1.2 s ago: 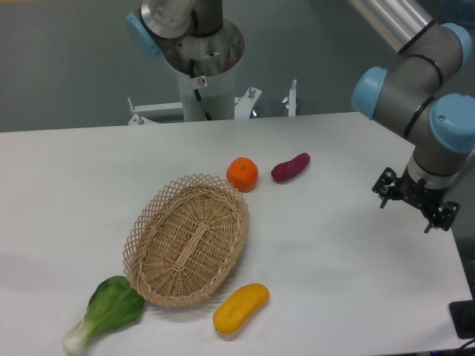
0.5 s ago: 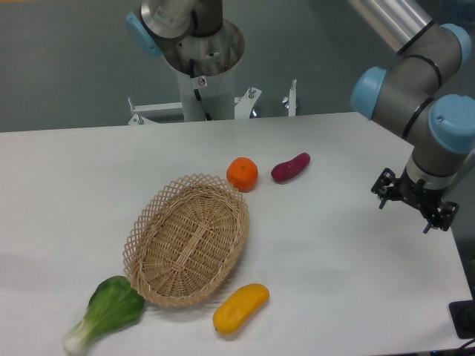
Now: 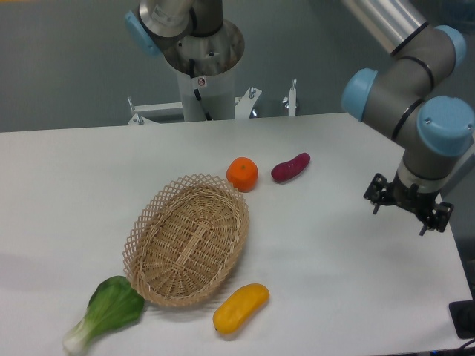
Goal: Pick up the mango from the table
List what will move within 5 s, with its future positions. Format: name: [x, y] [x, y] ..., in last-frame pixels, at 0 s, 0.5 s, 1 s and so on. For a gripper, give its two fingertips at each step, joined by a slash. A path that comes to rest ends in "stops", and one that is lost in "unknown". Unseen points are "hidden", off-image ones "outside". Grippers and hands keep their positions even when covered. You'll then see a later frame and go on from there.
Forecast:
yellow mango: [240, 308] [240, 308] [240, 308] [240, 308] [240, 308] [240, 308] [241, 309] [248, 312] [274, 304] [322, 275] [371, 246]
gripper: [422, 228]/[380, 209] [377, 268]/[333, 252] [323, 298]/[282, 279] [284, 316]/[247, 293] [273, 317]/[237, 294] [268, 315]/[233, 292] [267, 312]/[234, 290] [254, 304]/[249, 301] [279, 298]/[276, 296] [333, 267]/[329, 265] [380, 237]/[374, 234]

